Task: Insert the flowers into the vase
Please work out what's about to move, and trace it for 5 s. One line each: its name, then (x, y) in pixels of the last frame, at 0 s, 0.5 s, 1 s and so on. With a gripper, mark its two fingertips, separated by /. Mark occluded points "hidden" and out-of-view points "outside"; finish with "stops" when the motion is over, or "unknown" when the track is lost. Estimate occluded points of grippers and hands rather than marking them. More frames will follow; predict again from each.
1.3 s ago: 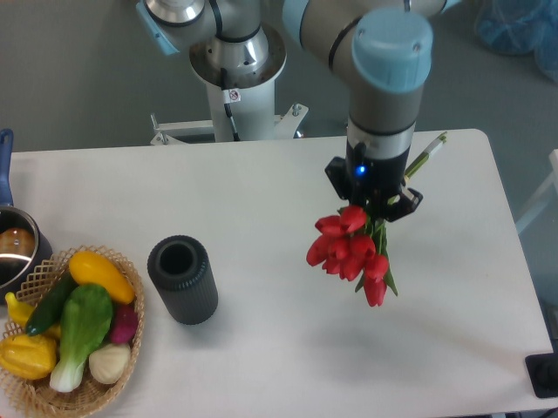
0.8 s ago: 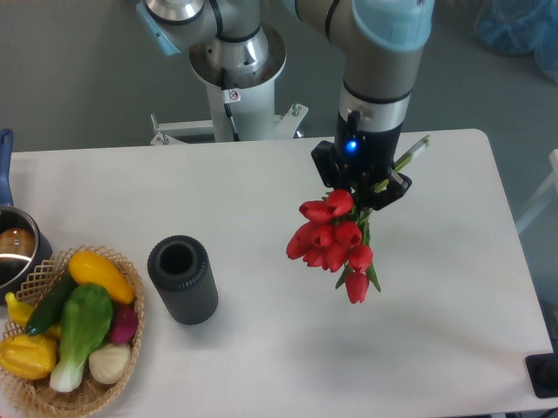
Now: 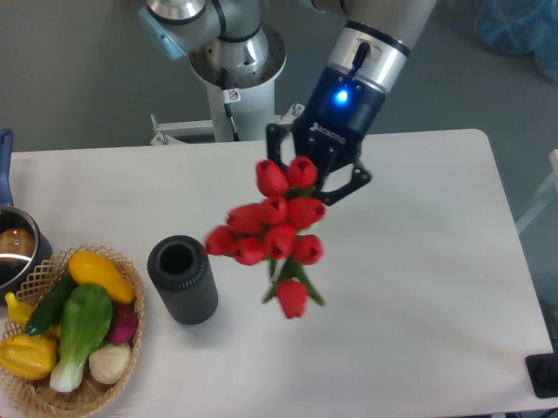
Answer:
red tulip bouquet: (274, 230) (237, 219) (205, 203) (182, 192) (165, 194) (157, 203) (156, 215) (154, 227) (154, 241) (158, 258) (161, 257)
gripper: (284, 221)/(284, 221) (247, 215)/(247, 215) (208, 204)/(208, 204) (193, 199)/(192, 197) (166, 200)/(165, 198) (161, 206)/(160, 204) (166, 218)/(164, 216) (159, 229)/(156, 223) (162, 245)/(153, 232) (190, 265)/(158, 217) (231, 268)/(194, 227)

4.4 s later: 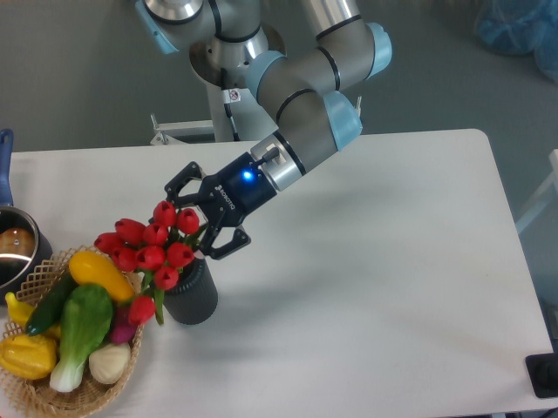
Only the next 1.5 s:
gripper: (187, 264)/(154, 216) (220, 269)/(185, 227) (281, 252)/(240, 220) (378, 218)/(332, 197)

